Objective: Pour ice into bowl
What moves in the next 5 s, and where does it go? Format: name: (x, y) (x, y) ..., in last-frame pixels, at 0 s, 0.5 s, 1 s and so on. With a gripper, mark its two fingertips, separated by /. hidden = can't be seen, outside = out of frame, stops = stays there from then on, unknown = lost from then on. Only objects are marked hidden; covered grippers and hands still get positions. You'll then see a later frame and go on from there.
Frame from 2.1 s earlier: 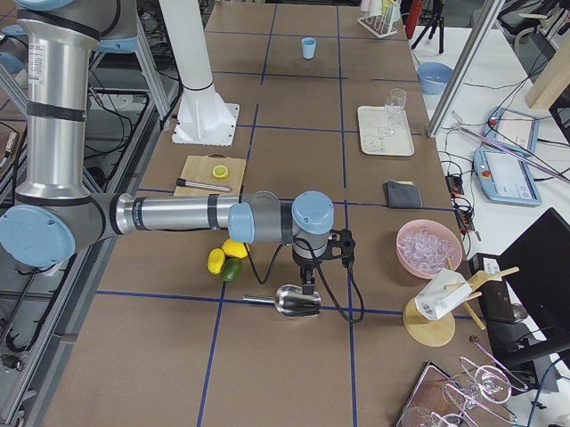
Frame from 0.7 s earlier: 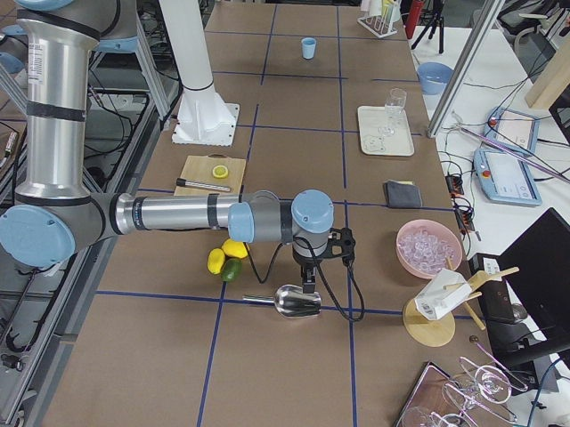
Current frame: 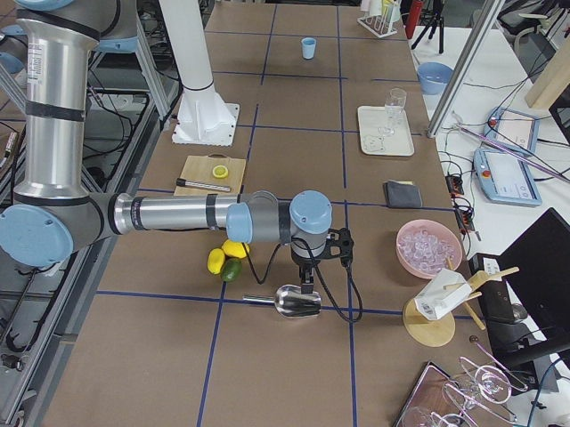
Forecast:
pale green bowl: hidden hidden hidden hidden hidden (305, 227) (306, 225) (309, 214) (311, 185) (313, 144) (311, 121)
robot's right gripper: (304, 256)/(306, 286) (303, 248)/(305, 279) (300, 238)/(303, 268) (294, 229)/(296, 255) (293, 230)/(294, 254) (298, 226)/(297, 247) (304, 232)/(304, 242) (304, 229)/(304, 232) (311, 200)/(310, 202) (308, 152)/(308, 153) (299, 118)/(298, 119)

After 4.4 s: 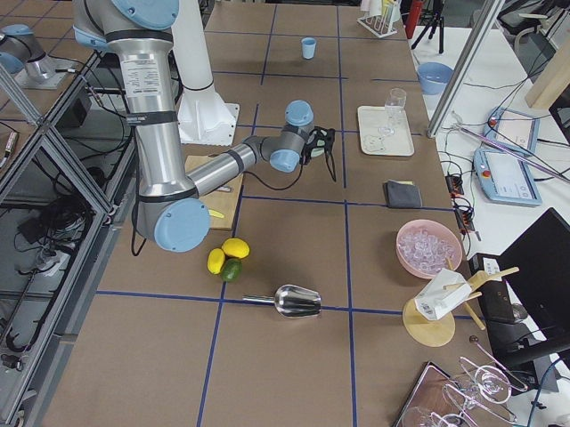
pale green bowl: (313, 147) (312, 123) (310, 102) stops
robot's left gripper: outside outside outside outside outside outside/(305, 1) (307, 9)/(305, 13) (302, 11)/(301, 16) (301, 22)/(301, 27) (295, 35)/(297, 41) (299, 39)/(300, 46)
robot's right gripper: (309, 156)/(309, 158) (298, 120)/(298, 121) (302, 112)/(301, 113) (302, 113)/(301, 114) (304, 107)/(299, 118) (306, 101)/(298, 118) (312, 115)/(303, 134) (312, 131)/(304, 150) stops

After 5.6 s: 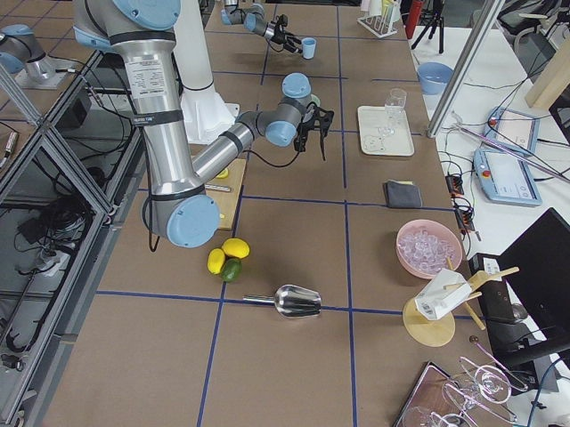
light blue cup: (308, 48) (308, 48) (309, 48) (310, 48) (311, 48) (313, 48) (315, 48) (318, 50) (317, 62) (316, 74) (315, 80)
robot's left gripper: (301, 41)/(302, 50) (303, 45)/(304, 54) (307, 42)/(309, 51) (312, 42)/(313, 51) (314, 42)/(316, 50) (317, 39)/(317, 46) (321, 40)/(320, 47) (324, 44)/(322, 52) (327, 56)/(322, 67) (326, 70)/(319, 83) (324, 78)/(315, 89)

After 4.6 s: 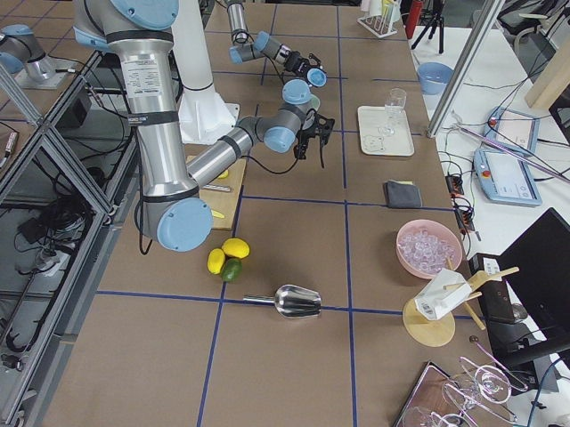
light blue cup: (316, 77) (315, 81) (315, 83) (317, 80) (316, 78) (314, 77) (313, 74) (310, 66) (309, 56) (309, 50) (309, 46)
robot's left gripper: (326, 72)/(318, 85) (324, 79)/(315, 90) (324, 80)/(316, 89) (326, 78)/(318, 84) (324, 77)/(317, 81) (322, 77)/(315, 81) (322, 72)/(314, 79) (319, 61)/(312, 74) (316, 49)/(311, 61) (314, 41)/(313, 49) (313, 39)/(314, 45)

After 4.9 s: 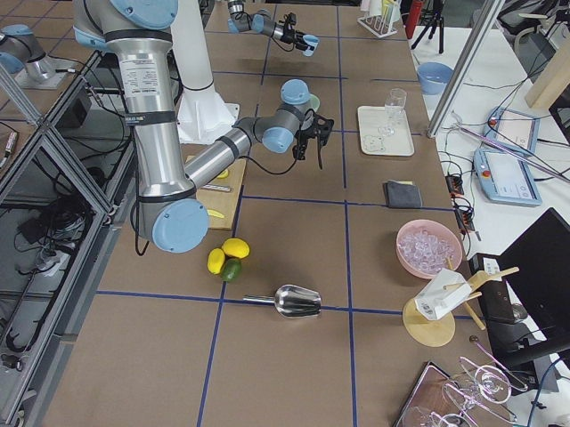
robot's left gripper: (313, 40)/(314, 47) (313, 37)/(314, 44) (310, 40)/(311, 46) (309, 42)/(310, 48) (309, 43)/(309, 49) (306, 43)/(307, 52) (302, 45)/(301, 54) (296, 46)/(294, 56) (290, 45)/(286, 54) (287, 36)/(281, 45) (297, 21)/(290, 30)

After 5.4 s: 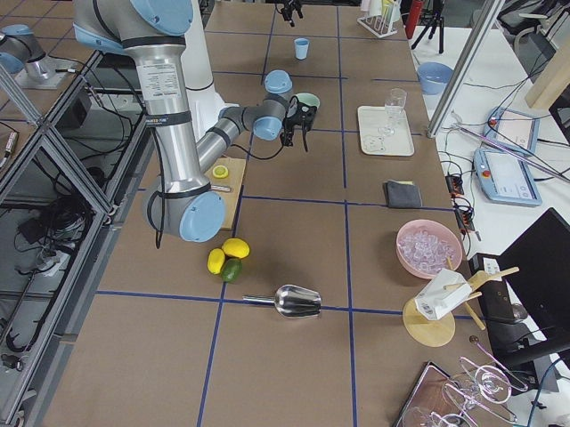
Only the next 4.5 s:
pale green bowl: (307, 105) (307, 105) (307, 105) (307, 105) (307, 105) (307, 105) (308, 104) (308, 104) (307, 118) (307, 132)
robot's left gripper: (301, 16)/(294, 25) (313, 12)/(306, 20) (318, 12)/(311, 20) (318, 11)/(311, 20) (318, 11)/(311, 20) (318, 11)/(311, 19) (317, 11)/(311, 19) (318, 11)/(311, 19) (319, 12)/(312, 20) (327, 11)/(323, 19)
robot's right gripper: (298, 126)/(291, 145) (295, 108)/(286, 125) (299, 101)/(290, 117) (305, 103)/(298, 118) (304, 108)/(299, 121) (303, 110)/(300, 121) (304, 110)/(301, 119) (303, 113)/(302, 115) (304, 110)/(304, 110) (301, 133)/(301, 134)

